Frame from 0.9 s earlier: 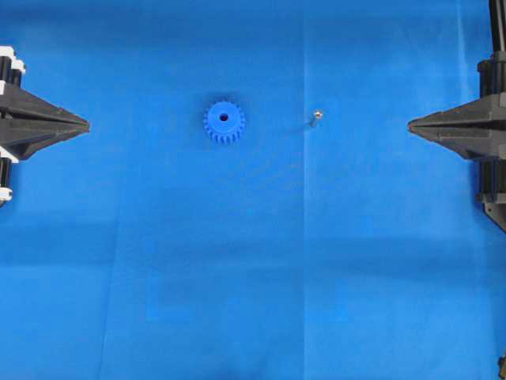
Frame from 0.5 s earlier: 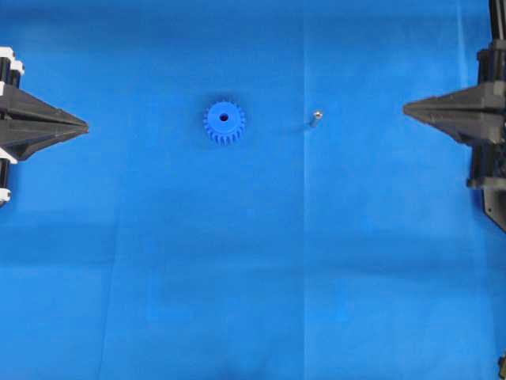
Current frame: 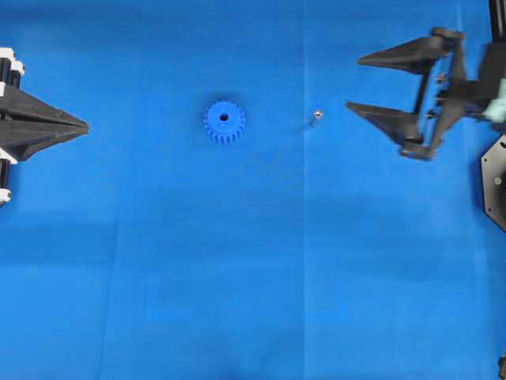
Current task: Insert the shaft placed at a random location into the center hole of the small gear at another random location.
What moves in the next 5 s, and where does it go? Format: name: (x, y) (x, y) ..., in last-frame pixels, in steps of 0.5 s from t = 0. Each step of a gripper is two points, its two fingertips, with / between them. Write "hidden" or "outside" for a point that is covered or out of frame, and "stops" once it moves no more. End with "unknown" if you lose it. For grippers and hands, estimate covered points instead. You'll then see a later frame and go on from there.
small metal shaft: (316, 118) (316, 118) (316, 118) (316, 118) (312, 116) (293, 109) (274, 102) (254, 97) (232, 99) (219, 101) (218, 104)
robot's right gripper: (348, 103)/(360, 58) (311, 112)/(326, 77) (305, 124)/(319, 93) (310, 110)/(312, 106) (311, 108)/(312, 104) (313, 100)/(314, 96) (296, 96)/(298, 92) (234, 93)/(235, 89) (208, 93)/(210, 89) (210, 101)/(211, 97) (210, 103)/(211, 99)

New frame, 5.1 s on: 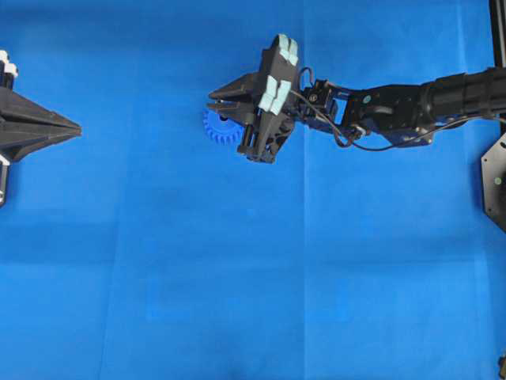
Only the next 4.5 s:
small metal shaft: (218, 104) (218, 97) (218, 101) (221, 109) (223, 113) (224, 116) (224, 116) hidden hidden hidden
robot's right gripper: (209, 102)/(211, 98) (207, 92)/(209, 88) (206, 97)/(208, 93) (209, 105)/(211, 101) (211, 109)/(213, 105) (213, 111)/(214, 107) (212, 113)/(216, 105) (205, 130)/(219, 95) (201, 110)/(215, 69) (208, 111)/(222, 69)

